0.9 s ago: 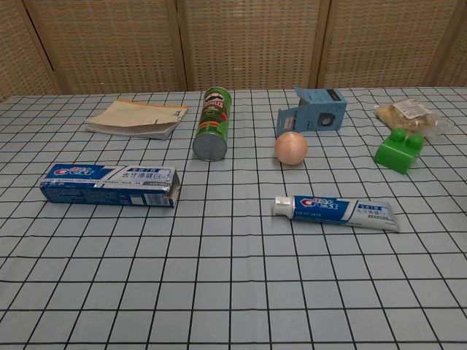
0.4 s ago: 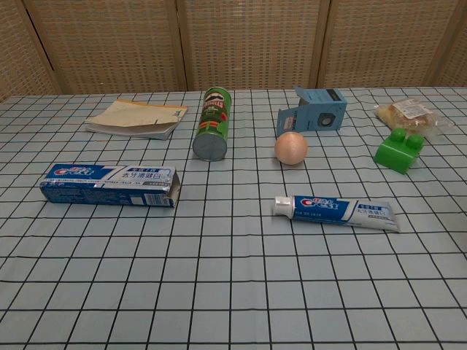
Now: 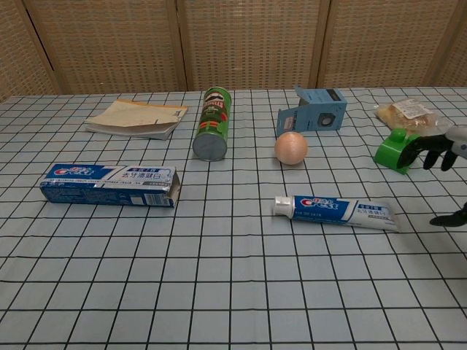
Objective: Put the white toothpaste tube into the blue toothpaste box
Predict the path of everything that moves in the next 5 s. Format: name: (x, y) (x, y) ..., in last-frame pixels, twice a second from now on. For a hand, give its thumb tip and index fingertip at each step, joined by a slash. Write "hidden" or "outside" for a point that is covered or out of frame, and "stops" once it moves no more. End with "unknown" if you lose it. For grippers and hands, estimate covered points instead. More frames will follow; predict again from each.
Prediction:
white and blue toothpaste tube: (336, 212) (336, 212) (339, 213) (338, 211) (357, 178) (380, 160) (389, 142) (396, 91) (387, 10) (352, 0) (341, 0)
blue toothpaste box: (110, 185) (110, 185) (110, 185) (110, 185) (110, 185) (110, 185) (113, 174) (122, 142) (159, 96) (200, 90) (212, 87)
left robot hand: outside outside outside outside (0, 157)/(42, 100) (80, 201)/(118, 149) (101, 191)/(119, 147) (122, 164)/(123, 120) (159, 126)/(151, 71) (197, 123)/(189, 67) (208, 120)/(200, 64)
right robot hand: (430, 222)/(399, 167) (360, 233)/(339, 189) (347, 230)/(337, 199) (343, 225)/(339, 199) (362, 190)/(358, 163) (383, 172)/(379, 145) (394, 155)/(389, 127) (406, 104)/(400, 74) outside outside outside

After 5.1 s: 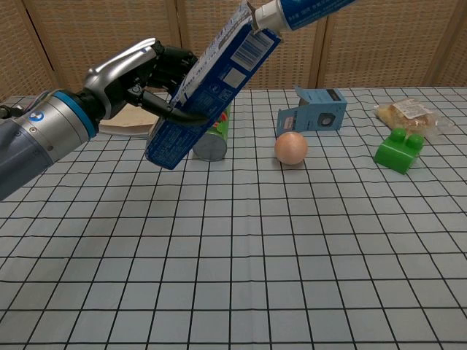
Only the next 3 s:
white and blue toothpaste tube: (340, 0) (313, 10) (289, 26) hidden hidden hidden hidden
blue toothpaste box: (213, 86) (229, 86) (252, 80) (252, 74) (226, 93) (167, 146) (142, 178)
left robot hand: (209, 119)/(201, 63) (223, 120)/(215, 63) (247, 116)/(233, 61) (257, 96)/(232, 53) (227, 117)/(211, 71) (162, 168)/(165, 123) (138, 195)/(147, 157)
right robot hand: outside outside (321, 10)/(315, 0) outside outside outside (439, 34)/(447, 23)

